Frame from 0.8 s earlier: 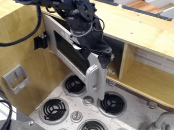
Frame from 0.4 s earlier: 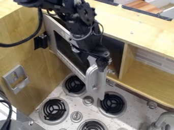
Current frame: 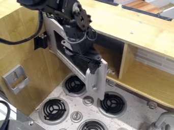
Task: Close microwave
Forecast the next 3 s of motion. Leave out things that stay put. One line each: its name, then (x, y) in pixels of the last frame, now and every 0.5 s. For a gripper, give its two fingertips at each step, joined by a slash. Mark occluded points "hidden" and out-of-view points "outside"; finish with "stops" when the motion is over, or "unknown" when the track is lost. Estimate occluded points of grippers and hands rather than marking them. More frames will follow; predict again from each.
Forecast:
gray microwave door: (75, 56) (77, 54) (80, 51) (84, 47) stops
black robot gripper: (74, 65)/(93, 74) (82, 62)/(100, 68) (90, 56)/(108, 62) (97, 50)/(115, 55) (96, 50)/(113, 55) (86, 48)/(105, 53) (81, 47)/(100, 52)

